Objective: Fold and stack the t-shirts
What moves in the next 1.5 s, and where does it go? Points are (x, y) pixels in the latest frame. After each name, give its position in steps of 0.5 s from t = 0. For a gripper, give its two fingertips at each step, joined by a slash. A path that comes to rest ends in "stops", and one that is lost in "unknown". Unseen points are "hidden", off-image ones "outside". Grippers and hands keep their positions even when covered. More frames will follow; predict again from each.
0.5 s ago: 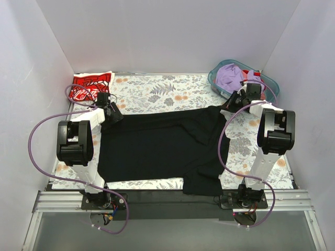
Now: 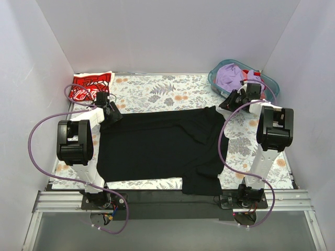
robot's right gripper: (220, 106)/(222, 107) (212, 105)/(215, 106) (210, 108)/(213, 110) (214, 109)/(214, 109)

